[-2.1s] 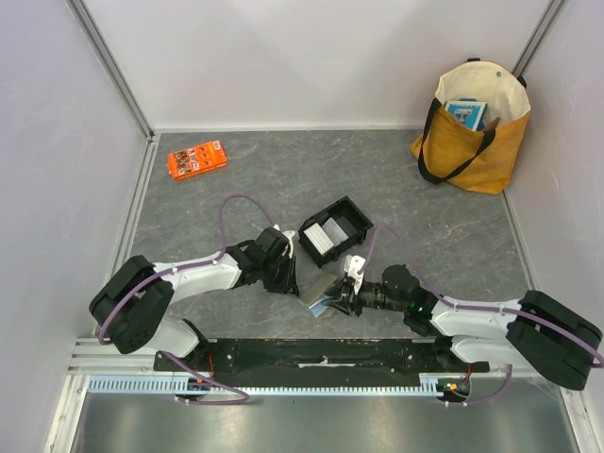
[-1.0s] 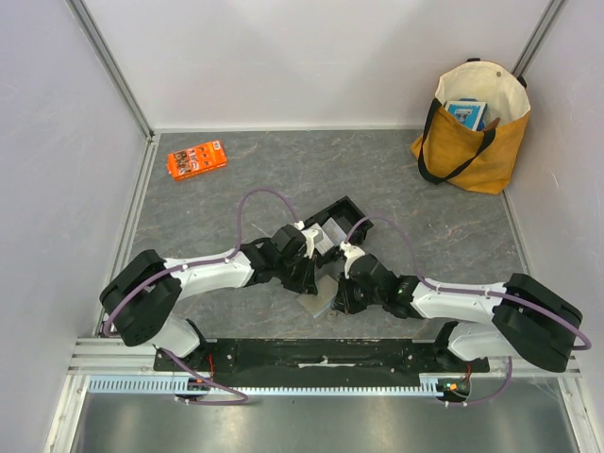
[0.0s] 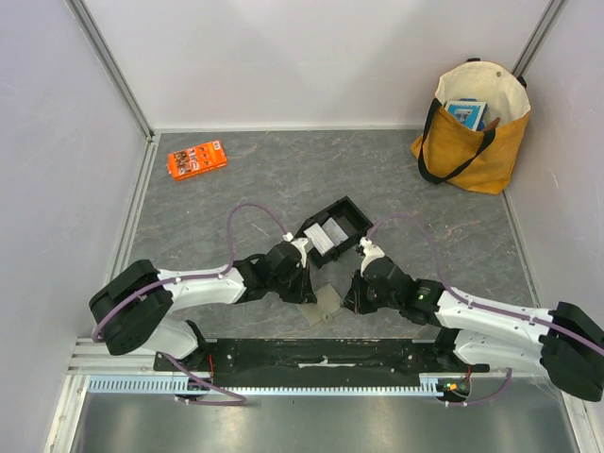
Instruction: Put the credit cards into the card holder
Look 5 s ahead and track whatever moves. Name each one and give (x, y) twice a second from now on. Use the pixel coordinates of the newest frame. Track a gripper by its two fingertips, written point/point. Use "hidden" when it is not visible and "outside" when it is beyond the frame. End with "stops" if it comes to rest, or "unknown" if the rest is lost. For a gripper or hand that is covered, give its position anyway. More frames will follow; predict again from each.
grey card holder: (321, 305) (314, 306) (303, 303) (297, 303) (298, 302) (301, 301) (302, 301) (305, 301) (310, 300) stops
robot's left gripper: (314, 301)/(315, 301) (311, 303)/(313, 303) (294, 303)/(298, 302) (287, 299)/(293, 299) (285, 306)/(287, 306) (293, 307)/(295, 307) (294, 306)/(295, 306) (301, 305)/(303, 306) (305, 305)/(306, 305) (307, 303)/(309, 304) (309, 303)/(310, 303)
robot's right gripper: (341, 304)/(342, 304) (334, 316)/(334, 316) (317, 291)/(317, 291) (323, 287)/(324, 287) (324, 293)/(324, 293) (317, 303)/(317, 303) (315, 298)/(315, 298) (315, 296)/(315, 296) (323, 288)/(323, 288) (323, 294)/(323, 294) (320, 294)/(320, 294)

